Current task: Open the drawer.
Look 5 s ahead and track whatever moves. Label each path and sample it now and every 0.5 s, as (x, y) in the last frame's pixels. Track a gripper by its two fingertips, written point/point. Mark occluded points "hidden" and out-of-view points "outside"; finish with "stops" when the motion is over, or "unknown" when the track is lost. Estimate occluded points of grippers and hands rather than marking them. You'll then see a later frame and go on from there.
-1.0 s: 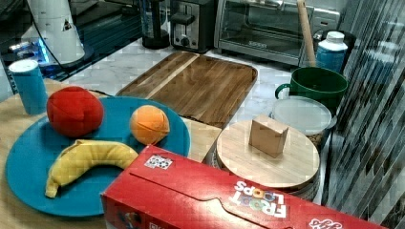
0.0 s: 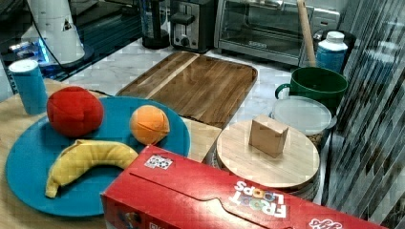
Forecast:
wooden drawer with black handle: (108, 140) (108, 140) (108, 140) (108, 140) (108, 140) (108, 140) (108, 140) (109, 139) (114, 134) (119, 129) (129, 120)
black robot gripper: outside outside outside (103, 76)/(141, 63) (128, 81)/(160, 67) (133, 89)/(164, 77) (125, 99)/(158, 90) (121, 107)/(155, 101) (133, 104)/(164, 98) (145, 101)/(173, 96) (157, 95)/(182, 90)

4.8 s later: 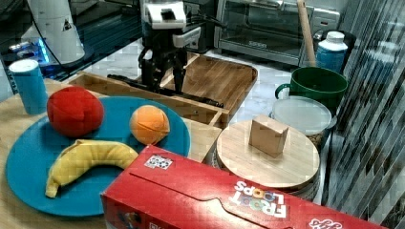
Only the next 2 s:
wooden drawer with black handle: (123, 126) (138, 112) (154, 97) stops
black robot gripper: (152, 99)/(178, 94) (164, 88)/(189, 84) (176, 77)/(199, 73) stops

